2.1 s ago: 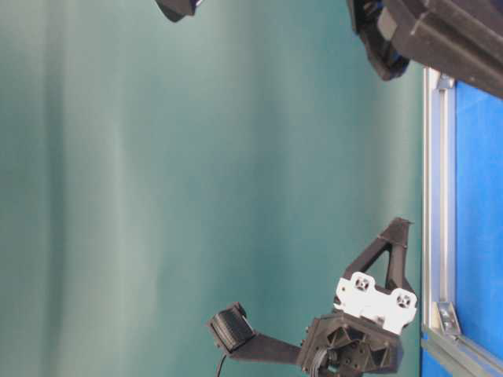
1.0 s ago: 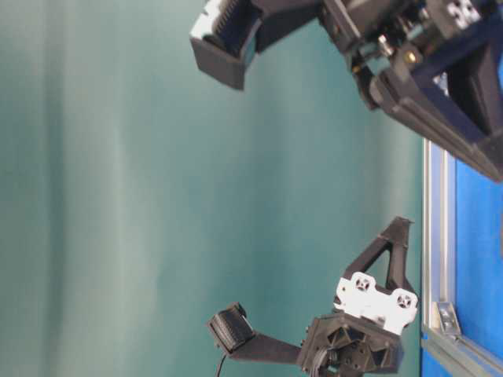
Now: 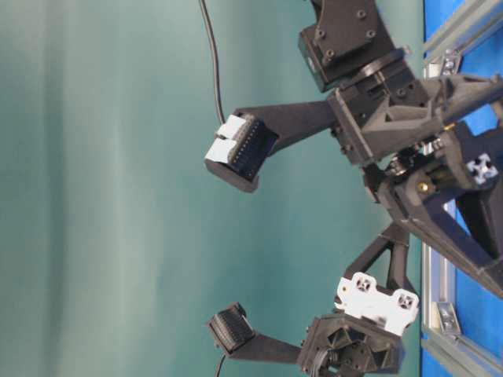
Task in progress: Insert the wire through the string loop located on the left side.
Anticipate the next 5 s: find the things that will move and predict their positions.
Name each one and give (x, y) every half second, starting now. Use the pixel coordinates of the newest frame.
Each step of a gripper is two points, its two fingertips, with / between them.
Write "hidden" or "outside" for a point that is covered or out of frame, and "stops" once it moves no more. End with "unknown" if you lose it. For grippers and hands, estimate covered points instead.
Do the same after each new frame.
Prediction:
left gripper: (406, 218)/(403, 219) (406, 218)/(403, 219) (406, 218)/(403, 219) (406, 218)/(403, 219) (406, 218)/(403, 219) (406, 218)/(403, 219) (406, 222)/(403, 223) (407, 286)/(405, 287) (409, 360)/(407, 361) outside outside

